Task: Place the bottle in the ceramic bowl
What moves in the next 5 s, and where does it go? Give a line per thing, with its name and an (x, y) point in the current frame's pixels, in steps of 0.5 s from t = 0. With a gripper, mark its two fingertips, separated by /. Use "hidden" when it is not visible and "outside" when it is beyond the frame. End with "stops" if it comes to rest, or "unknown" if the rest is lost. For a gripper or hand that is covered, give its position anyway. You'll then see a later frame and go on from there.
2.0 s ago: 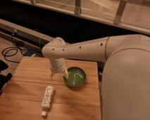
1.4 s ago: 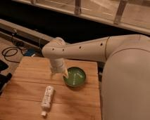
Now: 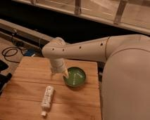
clear plastic bottle with white label: (48, 100) (48, 100) (48, 100) (48, 100) (48, 100) (48, 100) (47, 100) (48, 98) (48, 93) (48, 89) (56, 82)
robot's right gripper: (52, 79)/(67, 77) (44, 85)/(59, 83) (38, 88)/(53, 85) (38, 90)/(53, 88) (38, 94)/(52, 91) (41, 95)/(54, 92) (43, 96)/(55, 93) (48, 95)/(50, 94) (46, 92)/(47, 91) (49, 82)/(50, 82) (59, 75)/(59, 75)

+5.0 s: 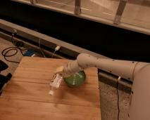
clear plastic bottle with white label: (56, 82) (57, 80) (60, 74) (65, 65) (67, 66) (71, 75) (79, 78) (77, 78) (72, 78) stops
robot's right gripper: (59, 75)/(59, 75) (59, 73)/(60, 73) (63, 68)/(64, 69) (69, 61)/(70, 61) (71, 61)/(71, 61) (73, 70)/(74, 70) (83, 72)/(84, 72) (83, 72)/(84, 72) (76, 72)/(77, 72) (74, 71)/(78, 73) (70, 69)/(82, 75)

